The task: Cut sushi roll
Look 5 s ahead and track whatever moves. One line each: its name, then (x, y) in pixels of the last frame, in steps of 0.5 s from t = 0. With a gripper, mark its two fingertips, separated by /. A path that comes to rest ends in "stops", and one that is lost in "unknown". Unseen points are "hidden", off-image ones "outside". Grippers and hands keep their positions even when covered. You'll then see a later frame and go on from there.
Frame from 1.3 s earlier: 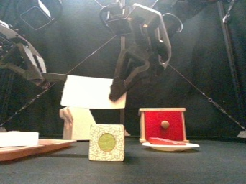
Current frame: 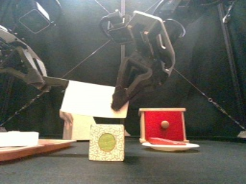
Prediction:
toy cleaver with black handle: (90, 98) (93, 101) (97, 105) (98, 106) (99, 106) (100, 106) (100, 106) (100, 107) (100, 111) (100, 116) (101, 122)
left gripper: (43, 85)/(48, 88) (45, 87)/(51, 91) (47, 91)/(54, 95) (48, 93)/(54, 97) (49, 92)/(55, 97) (49, 92)/(56, 97) (49, 92)/(55, 97) (49, 93)/(55, 97) (48, 97)/(54, 102) (47, 101)/(53, 106) (47, 109)/(54, 113)
right gripper: (115, 109)/(119, 108) (119, 113)/(123, 111) (123, 118)/(127, 116) (125, 119)/(129, 117) (126, 119)/(130, 117) (128, 118)/(132, 117) (128, 119)/(132, 117) (129, 119)/(133, 118) (129, 124)/(133, 122) (130, 129)/(134, 127) (132, 136)/(135, 134)

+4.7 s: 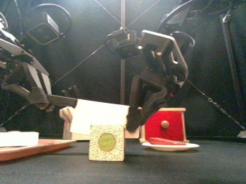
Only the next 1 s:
toy cleaver with black handle: (100, 118) (102, 126) (104, 132)
left gripper: (46, 103)/(53, 108) (48, 113)/(54, 117) (49, 119)/(56, 123)
right gripper: (130, 131)/(134, 129) (133, 140)/(136, 138) (135, 146)/(138, 143)

